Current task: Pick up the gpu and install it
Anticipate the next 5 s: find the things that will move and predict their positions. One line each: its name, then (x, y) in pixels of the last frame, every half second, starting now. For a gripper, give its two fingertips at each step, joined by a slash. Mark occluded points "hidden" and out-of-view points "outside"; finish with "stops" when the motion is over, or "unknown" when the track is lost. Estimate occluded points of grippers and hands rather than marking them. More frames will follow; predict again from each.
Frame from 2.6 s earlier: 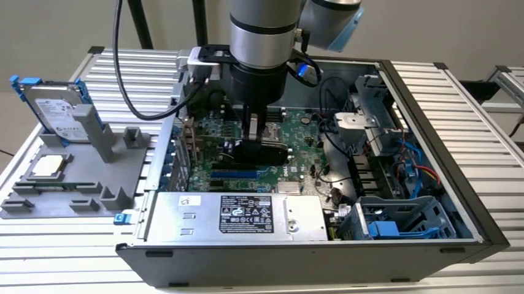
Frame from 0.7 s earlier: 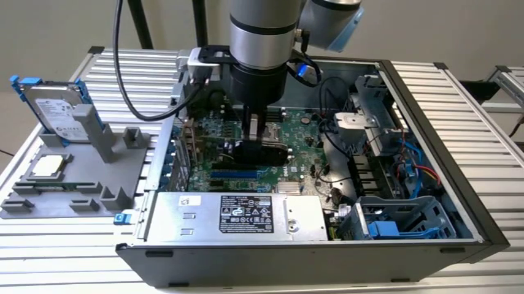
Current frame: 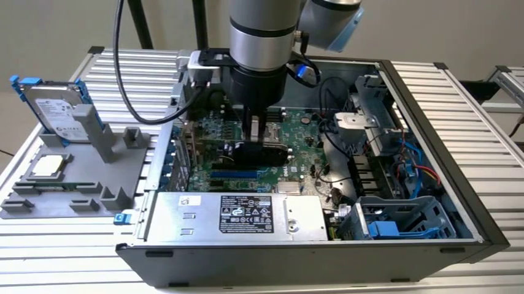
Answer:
graphics card with black heatsink: (241, 153) (240, 154) (239, 155) (238, 156) (237, 157) (236, 158) (234, 159) (233, 160) stops
gripper: (253, 151)/(253, 151) (253, 152)/(253, 152) (251, 153)/(251, 153) (250, 154)/(250, 154) (250, 155)/(250, 155) (249, 156)/(249, 156) (247, 157)/(247, 157) (247, 158)/(247, 158) stops

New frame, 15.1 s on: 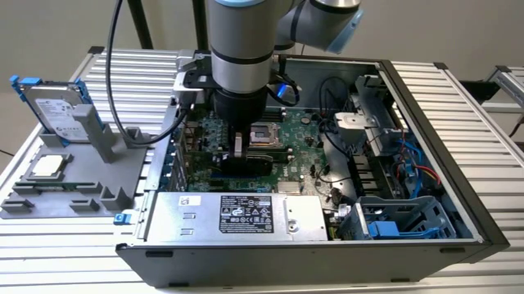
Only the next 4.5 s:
gripper: (241, 162)/(241, 162) (241, 163)/(241, 163) (241, 163)/(241, 163) (240, 163)/(240, 163) (240, 163)/(240, 163) (240, 165)/(240, 165) (240, 166)/(240, 166) (241, 144)/(239, 181) (241, 139)/(239, 177) (241, 132)/(240, 169)

